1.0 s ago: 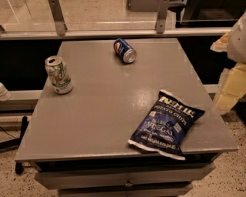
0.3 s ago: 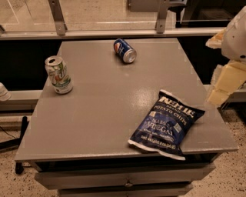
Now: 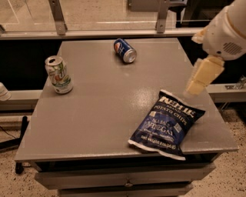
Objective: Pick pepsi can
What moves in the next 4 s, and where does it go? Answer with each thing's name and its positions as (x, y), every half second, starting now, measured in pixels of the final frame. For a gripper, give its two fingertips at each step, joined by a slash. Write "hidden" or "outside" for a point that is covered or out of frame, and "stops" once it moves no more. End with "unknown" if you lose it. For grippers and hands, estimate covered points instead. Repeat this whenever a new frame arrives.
blue Pepsi can: (125, 51) (125, 51) (125, 51) (125, 51) (125, 51) (125, 51) (125, 50) (124, 48) (123, 43)
robot gripper with yellow fingers: (188, 95)/(193, 39) (163, 83)/(177, 34) (146, 72)/(164, 33) (133, 63)/(154, 35) (122, 58)/(146, 36) (118, 60)/(140, 40) (116, 58)/(134, 43) (117, 54)/(130, 42) (120, 49)/(130, 38)

